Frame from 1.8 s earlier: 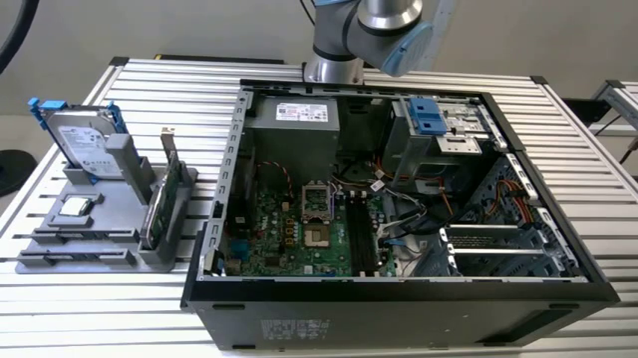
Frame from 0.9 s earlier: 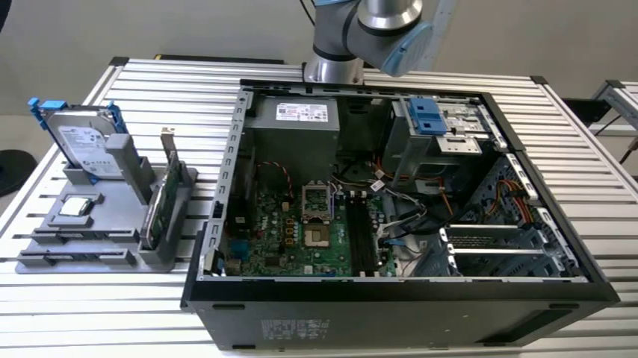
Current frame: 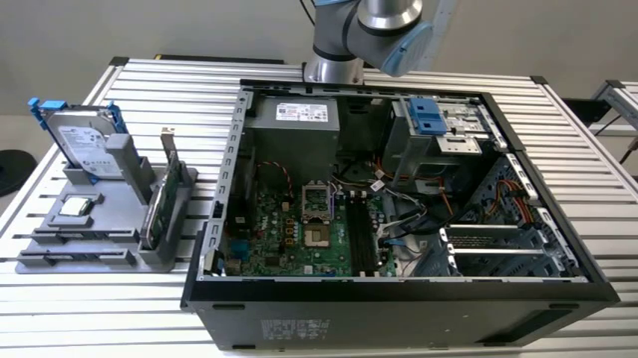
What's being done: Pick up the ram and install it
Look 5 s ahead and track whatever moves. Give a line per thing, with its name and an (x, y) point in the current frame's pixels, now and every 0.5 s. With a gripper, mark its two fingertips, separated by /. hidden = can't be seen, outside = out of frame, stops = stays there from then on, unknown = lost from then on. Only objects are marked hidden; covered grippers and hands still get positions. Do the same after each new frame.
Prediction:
gripper: outside outside outside outside outside outside outside outside/(5, 123) stops

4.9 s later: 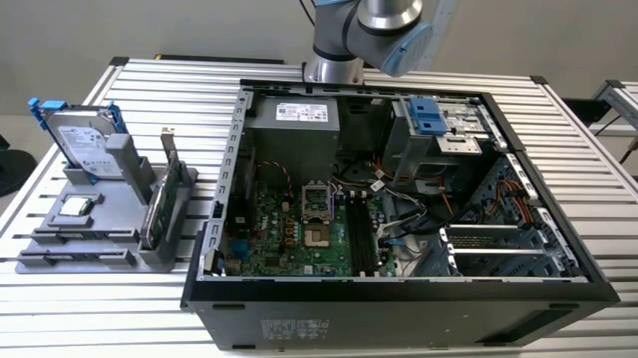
gripper: outside/(7, 124) outside/(10, 125) outside/(13, 125) outside/(16, 124) outside/(18, 123) outside/(18, 123) outside/(19, 124) outside/(20, 126) stops

